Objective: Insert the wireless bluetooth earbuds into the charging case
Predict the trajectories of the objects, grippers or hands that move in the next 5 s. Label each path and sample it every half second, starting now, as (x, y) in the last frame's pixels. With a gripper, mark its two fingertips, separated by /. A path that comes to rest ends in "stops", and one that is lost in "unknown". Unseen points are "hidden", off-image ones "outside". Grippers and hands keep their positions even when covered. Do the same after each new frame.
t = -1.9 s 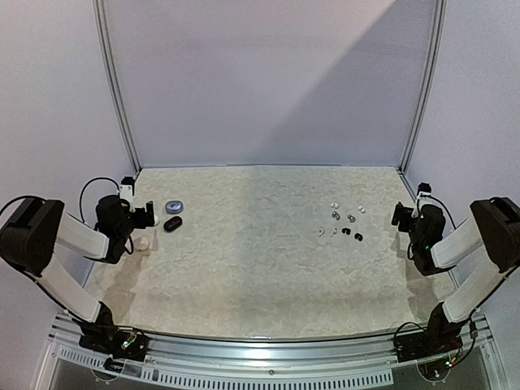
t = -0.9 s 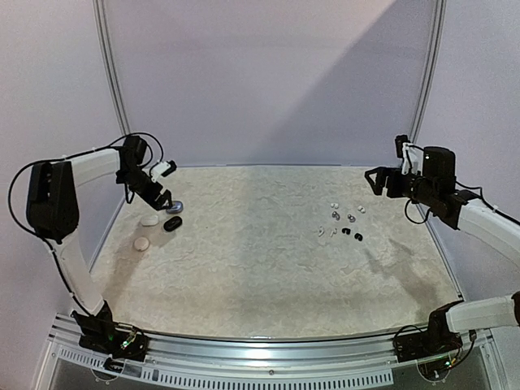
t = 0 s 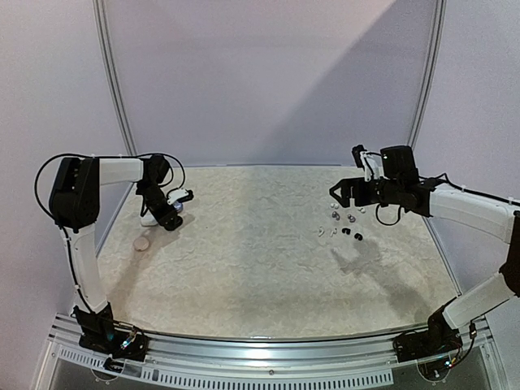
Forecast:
black charging case: (173, 223) (209, 206) (226, 210) (227, 210) (228, 207) (238, 186) (241, 166) (223, 170) (217, 175) (213, 175) (214, 177)
robot's left gripper: (169, 222)/(174, 227) (204, 203)/(207, 213) (221, 207)/(223, 219) (221, 206)/(222, 218) (220, 204)/(222, 217) (175, 166)/(190, 193) (157, 185)/(173, 209) (195, 181)/(194, 198) (206, 180)/(205, 196) (210, 184)/(209, 191) (211, 183)/(210, 190)
robot's right gripper: (330, 192)/(354, 188) (301, 183)/(318, 186) (239, 197)/(248, 205) (229, 206)/(234, 212) (228, 208)/(230, 211) (241, 188)/(244, 189) (249, 162)/(252, 159) (230, 176)/(231, 169) (227, 179)/(228, 171) (223, 180)/(224, 172) (223, 182)/(223, 174)

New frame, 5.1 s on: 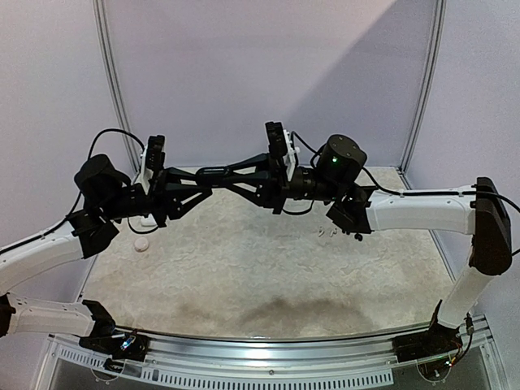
black charging case: (214, 177) (214, 177) (218, 187) (221, 194) (220, 197) (219, 193) (220, 196) (223, 203) stops
robot's left gripper: (211, 183)/(210, 190) (212, 182)/(211, 190) (214, 192)/(214, 201) (214, 196)/(215, 206) (214, 199)/(214, 209) (213, 194)/(214, 208) (214, 194)/(214, 203) (217, 206)/(217, 217) (217, 206)/(218, 215) (221, 207)/(222, 214) (221, 208)/(223, 214)
robot's right gripper: (223, 182)/(223, 174) (223, 182)/(223, 173) (221, 196)/(224, 170) (220, 197)/(221, 186) (219, 199)/(219, 190) (218, 196)/(218, 187) (218, 196)/(219, 187) (219, 193)/(222, 179) (220, 193)/(225, 178) (223, 195)/(228, 175) (320, 159)/(330, 155)

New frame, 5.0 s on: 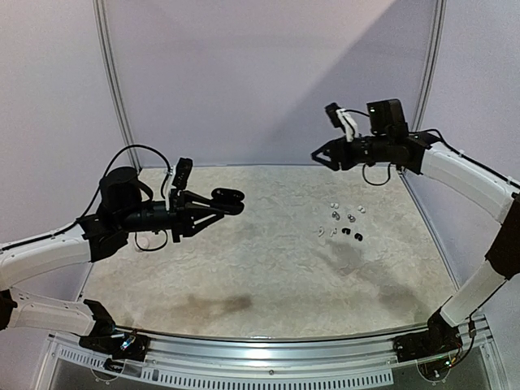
black charging case: (227, 202) (225, 203) (224, 204) (224, 205) (223, 206) (223, 206) (223, 206) (224, 208) (225, 211) stops
black earbud: (358, 236) (358, 236) (358, 236) (357, 236) (355, 236) (350, 240) (345, 245) (319, 228) (291, 209) (262, 190) (236, 212)
robot's left gripper: (221, 207)/(223, 213) (219, 209)/(221, 215) (217, 211)/(219, 217) (217, 210)/(219, 217) (217, 211)/(219, 218) (217, 211)/(219, 218) (217, 210)/(219, 218) (217, 211)/(219, 219) (218, 211)/(219, 220) (220, 216)/(219, 226) (221, 217)/(220, 227)
robot's right gripper: (310, 158)/(320, 153) (364, 220)/(371, 218) (364, 232)/(371, 229) (358, 234)/(365, 231) (356, 235)/(359, 234) (350, 238)/(354, 236) (345, 243)/(349, 241) (341, 244)/(342, 244) (333, 221)/(334, 220) (271, 186)/(271, 184) (239, 213)/(239, 211)

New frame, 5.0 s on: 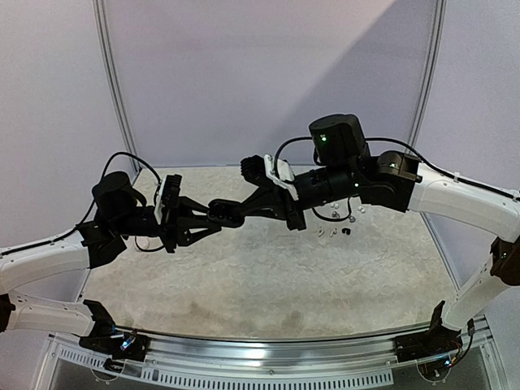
black earbud: (346, 231) (346, 231) (346, 231) (346, 231) (346, 231) (346, 231) (346, 231) (346, 232) (346, 234) (345, 233) (341, 217)
robot's right gripper: (239, 213)/(239, 211) (236, 212)/(236, 211) (236, 218)/(236, 207) (244, 196)/(244, 180) (327, 151)/(333, 148) (344, 215)/(348, 213) (347, 226)/(349, 225) (346, 228)/(349, 227) (346, 232)/(349, 231) (345, 232)/(346, 232) (345, 212)/(346, 211)

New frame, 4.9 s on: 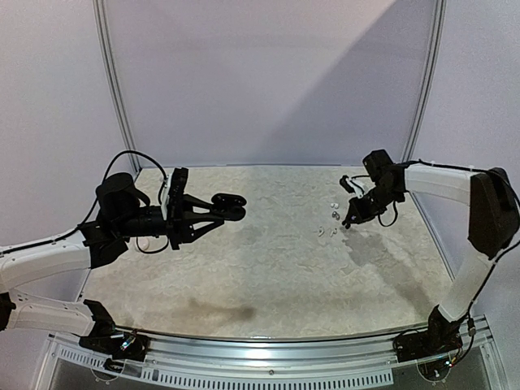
black charging case: (228, 207) (232, 211) (235, 218) (235, 219) (235, 220) (235, 220) (234, 218) (232, 219) stops
black earbud: (346, 224) (302, 170) (231, 200) (226, 216) (226, 217) hidden hidden hidden hidden hidden hidden
robot's left gripper: (222, 212)/(223, 220) (225, 215)/(225, 224) (228, 221)/(228, 230) (228, 222)/(228, 231) (228, 224)/(228, 233) (229, 223)/(229, 232) (228, 222)/(228, 231) (226, 219)/(227, 229) (226, 218)/(227, 228) (226, 220)/(226, 229) (224, 214)/(225, 237)
robot's right gripper: (346, 221)/(347, 221) (305, 166)/(305, 165) (233, 196)/(233, 195) (227, 215)/(227, 214) (227, 218)/(227, 215) (226, 222)/(226, 213) (223, 218)/(223, 204) (226, 197)/(230, 190) (245, 203)/(257, 179) (240, 232)/(242, 215) (238, 234)/(239, 225)

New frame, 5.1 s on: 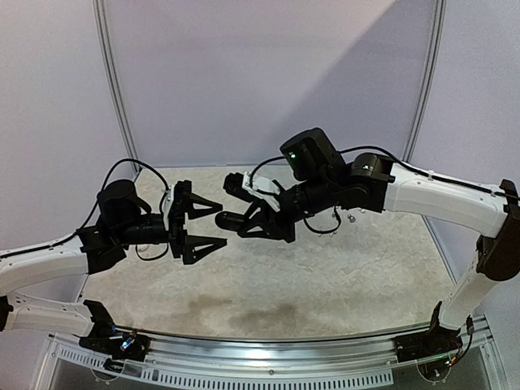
black charging case: (232, 222) (274, 269) (284, 291) stops
blue-grey charging case: hidden hidden hidden hidden hidden (174, 207) (174, 207) (174, 207) (174, 208) (182, 191) (201, 202)
robot's left gripper: (222, 208)/(226, 241) (211, 204)/(224, 237) (209, 203)/(223, 236) (209, 203)/(223, 236) (204, 187)/(219, 216) (164, 186)/(172, 208) (169, 186)/(172, 206) (176, 199)/(176, 213) (174, 203)/(174, 213) (181, 189)/(180, 202) (205, 190)/(200, 211)
robot's right gripper: (240, 233)/(242, 224) (281, 277)/(284, 274) (291, 297)/(295, 296) (292, 286)/(302, 281) (289, 255)/(306, 239) (288, 230)/(306, 211) (285, 229)/(306, 214) (286, 229)/(308, 216) (286, 229)/(308, 216) (285, 201)/(310, 195) (259, 176)/(277, 176)

